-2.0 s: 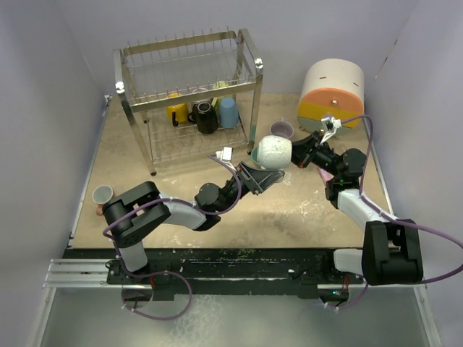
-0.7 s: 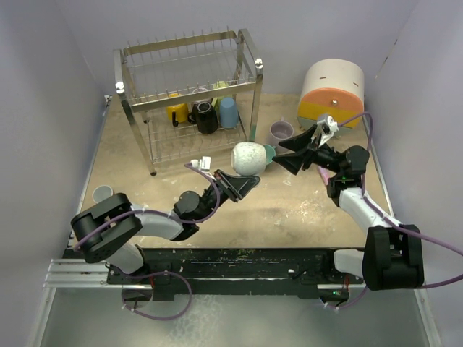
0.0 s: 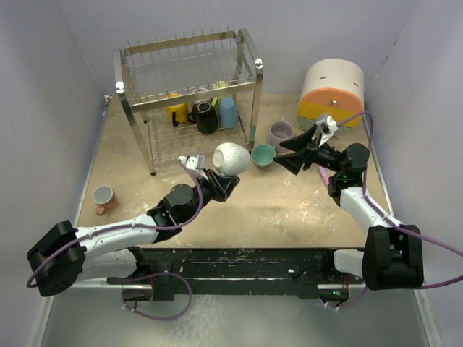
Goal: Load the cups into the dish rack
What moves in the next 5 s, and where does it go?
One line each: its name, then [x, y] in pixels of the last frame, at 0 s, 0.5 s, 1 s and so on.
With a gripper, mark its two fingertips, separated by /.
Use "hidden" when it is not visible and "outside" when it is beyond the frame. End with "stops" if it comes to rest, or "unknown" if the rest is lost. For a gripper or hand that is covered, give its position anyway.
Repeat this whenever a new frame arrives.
white speckled mug: [231, 160] [212, 149] [196, 139] [186, 134] [182, 129] [181, 127] stops
robot's left gripper: [235, 176]/[238, 177] [212, 166]/[216, 167] [194, 157]/[198, 157] [185, 152]/[188, 152] [180, 143]/[184, 143] [183, 141]/[186, 141] [180, 140]/[183, 140] [176, 137]/[186, 136] [177, 139]/[188, 137] [191, 154]/[200, 154] [205, 172]/[213, 174]

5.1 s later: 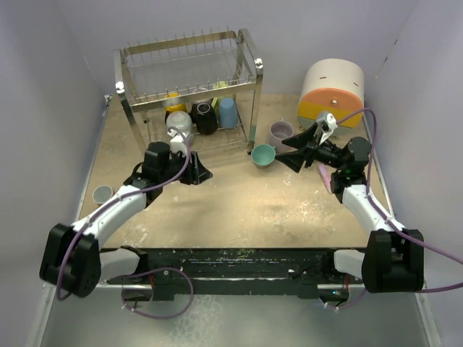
salmon pink mug: [104, 198] [104, 198] hidden hidden [104, 198] [105, 199] [108, 200] [114, 199] [143, 201] [171, 201] hidden
robot's left gripper: [204, 173]/[212, 175] [183, 183]/[194, 183] [138, 186]/[163, 180] [113, 185]/[132, 171] [106, 184]/[118, 172] [109, 191]/[117, 182] [114, 190]/[118, 185] [117, 186]/[118, 186] [143, 193]/[144, 193] [192, 197]/[192, 196] [244, 194]/[245, 194]

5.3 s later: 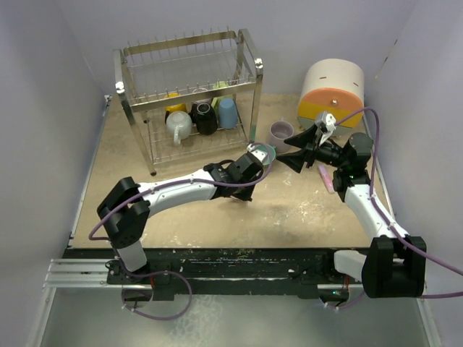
salmon pink mug: hidden hidden hidden [242, 192] [242, 192] [242, 192] [243, 191] [248, 189] [254, 184] [267, 169] [280, 154]
robot's left gripper: [249, 195]/[249, 195] [244, 192]/[254, 198] [239, 186]/[255, 194] [221, 203]/[241, 206] [209, 207]/[224, 201] [210, 206]/[224, 198] [210, 206]/[222, 197] [214, 201]/[225, 195] [224, 190]/[232, 192] [227, 189]/[231, 190] [231, 187]/[233, 191]
robot's right gripper: [277, 155]/[284, 140] [277, 155]/[285, 140] [278, 155]/[285, 140] [270, 155]/[276, 139] [245, 177]/[250, 158] [244, 182]/[247, 171] [244, 184]/[245, 178] [246, 180]/[246, 179] [252, 177]/[252, 176] [267, 156]/[268, 155] [284, 136]/[284, 136]

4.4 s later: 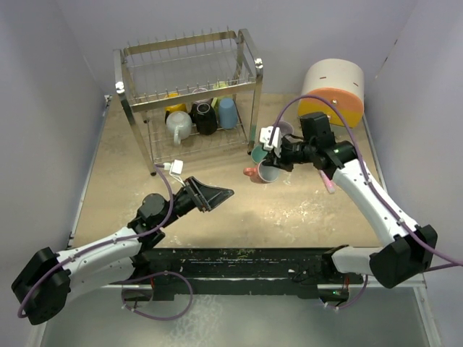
salmon pink mug: [263, 173] [282, 153] [274, 156] [262, 167] [257, 179] [256, 186] [256, 187] [244, 186] [231, 179] [228, 159] [232, 139]
robot's left gripper: [227, 189]/[232, 190] [229, 186]/[231, 189] [241, 190]/[240, 196] [247, 196]/[243, 201] [253, 195]/[248, 202] [257, 198]/[254, 200] [257, 201]/[256, 201] [247, 199]/[247, 200] [232, 193]/[233, 194] [229, 171]/[230, 173] [223, 124]/[225, 126]
robot's right gripper: [263, 162]/[263, 161] [282, 139]/[282, 138] [277, 150]/[277, 150] [263, 169]/[263, 169] [258, 183]/[258, 182] [257, 189]/[257, 189] [258, 189]/[258, 189] [265, 191]/[263, 190] [272, 152]/[275, 133] [287, 159]/[292, 141] [272, 173]/[278, 158]

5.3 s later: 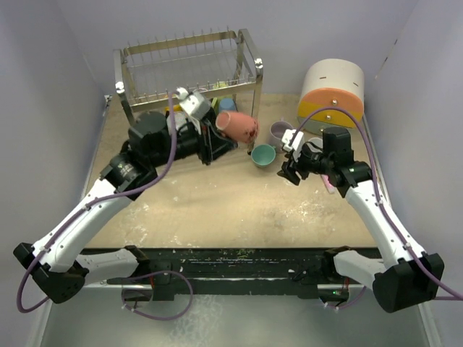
salmon pink mug: [237, 127] [234, 170] [225, 143] [228, 132] [231, 129] stops
robot's left gripper: [236, 142]/[238, 144] [227, 178]/[229, 179] [218, 153]/[221, 153] [223, 138]/[225, 139] [225, 137]/[227, 139] [227, 139]/[229, 140] [228, 139]/[230, 140] [228, 136]/[232, 139] [222, 132]/[234, 139] [219, 144]/[232, 152] [216, 159]/[228, 168]
robot's right gripper: [277, 172]/[284, 156] [279, 172]/[287, 156] [284, 176]/[292, 159] stops

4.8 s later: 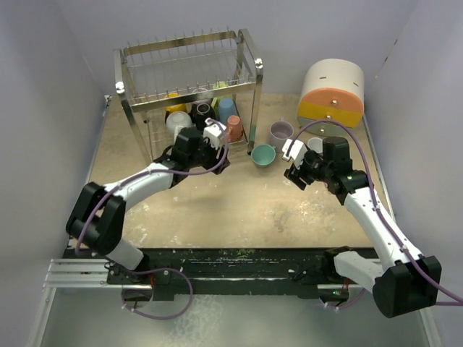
teal cup: [263, 155] [263, 155] [263, 155] [263, 155] [263, 155] [263, 155] [263, 155] [265, 157] [259, 169] [255, 167] [254, 167]
robot's left gripper: [217, 154]/[229, 163] [211, 176]/[223, 186] [204, 186]/[216, 194] [204, 188]/[215, 195] [203, 189]/[215, 194] [203, 189]/[215, 194] [202, 190]/[214, 195] [202, 190]/[214, 195] [205, 189]/[215, 197] [209, 189]/[215, 202] [231, 198]/[237, 212]
robot's right gripper: [287, 176]/[295, 160] [280, 179]/[286, 162] [274, 179]/[272, 151] [272, 156]/[268, 137] [265, 150]/[262, 140] [261, 152]/[257, 143] [259, 153]/[257, 147] [259, 152]/[257, 149] [259, 158]/[259, 157] [258, 160]/[258, 160] [262, 162]/[262, 162]

